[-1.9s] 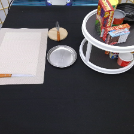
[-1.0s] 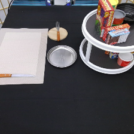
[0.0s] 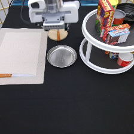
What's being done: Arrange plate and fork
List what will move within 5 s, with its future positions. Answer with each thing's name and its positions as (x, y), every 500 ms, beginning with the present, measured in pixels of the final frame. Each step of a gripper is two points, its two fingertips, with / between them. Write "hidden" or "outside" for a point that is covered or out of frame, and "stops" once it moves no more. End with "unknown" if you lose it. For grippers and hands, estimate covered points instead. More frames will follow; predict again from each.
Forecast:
round silver metal plate: (62, 56) (62, 56) (62, 56) (62, 56) (61, 56) (60, 56) (57, 55) (53, 55) (47, 54) (41, 53) (37, 53)
gripper: (48, 31)/(65, 30) (49, 41)/(64, 42) (49, 48)/(64, 49) (52, 53)/(66, 54) (52, 56)/(66, 57) (52, 56)/(65, 57) (48, 56)/(61, 57) (44, 56)/(57, 57) (38, 56)/(51, 57) (32, 56)/(46, 55) (29, 56)/(43, 53)

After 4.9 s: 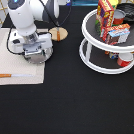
round silver metal plate: (38, 53) (33, 52) (28, 51) (24, 51) (19, 51) stops
gripper: (29, 56)/(43, 53) (26, 55)/(40, 52) (20, 54)/(34, 52) (16, 52)/(30, 52) (12, 51)/(25, 52) (10, 51)/(24, 52) (11, 50)/(25, 51) (17, 44)/(32, 43) (25, 38)/(39, 37) (31, 34)/(45, 32) (38, 31)/(52, 29)

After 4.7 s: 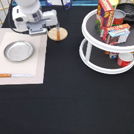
gripper: (34, 32)/(48, 30) (42, 31)/(56, 29) (47, 34)/(60, 32) (46, 35)/(59, 34) (48, 31)/(61, 30) (49, 32)/(62, 32) (51, 34)/(63, 33) (52, 34)/(65, 33) (53, 35)/(65, 34) (54, 35)/(62, 34) (57, 35)/(59, 35)

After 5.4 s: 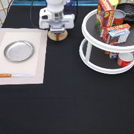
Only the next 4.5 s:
fork with wooden handle: (57, 31) (49, 24) (41, 26) (37, 27) (36, 27) (28, 26) (24, 30) (21, 35) (22, 36) (22, 36)
gripper: (56, 34)/(58, 33) (47, 28)/(50, 28) (36, 30)/(39, 30) (34, 30)/(36, 30) (32, 29)/(33, 30) (24, 28)/(25, 29) (17, 29)/(17, 30) (17, 34)/(17, 36) (19, 35)/(19, 37) (17, 32)/(16, 36)

